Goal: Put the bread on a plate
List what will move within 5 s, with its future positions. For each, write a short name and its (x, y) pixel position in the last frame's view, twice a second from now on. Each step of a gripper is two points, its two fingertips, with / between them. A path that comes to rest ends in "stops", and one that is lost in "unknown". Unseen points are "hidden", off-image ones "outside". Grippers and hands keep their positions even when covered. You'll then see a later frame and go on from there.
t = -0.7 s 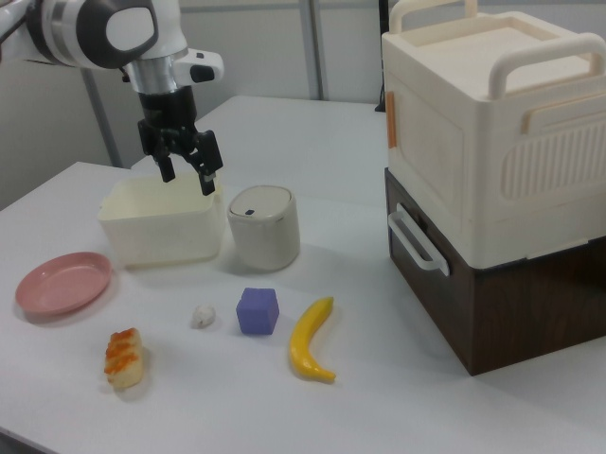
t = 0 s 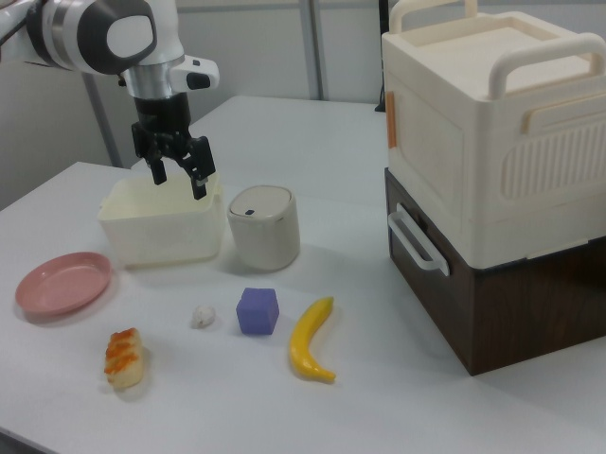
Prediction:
gripper: (200, 197)/(164, 185) (200, 197)/(164, 185) (198, 199)/(164, 187) (199, 197)/(164, 183) (197, 198)/(163, 185) (196, 198)/(165, 187) (195, 199)/(167, 190) (196, 198)/(165, 188) (197, 203)/(165, 193) (178, 232)/(142, 225) (165, 263)/(123, 261)

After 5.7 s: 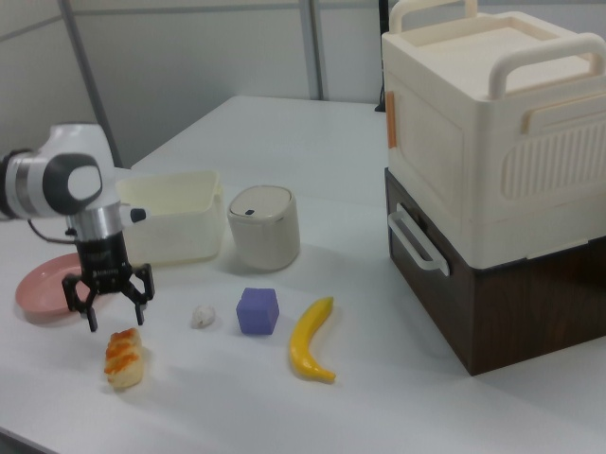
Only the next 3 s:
toasted bread roll: (124, 358) (125, 351) (121, 340) (86, 311) (51, 282) (53, 281) (56, 283)
gripper: (140, 323)/(97, 329) (140, 347)/(102, 358) (140, 322)/(116, 329) (116, 256)/(95, 257) (61, 272)/(41, 270) (58, 256)/(28, 253) (118, 199)/(85, 194)

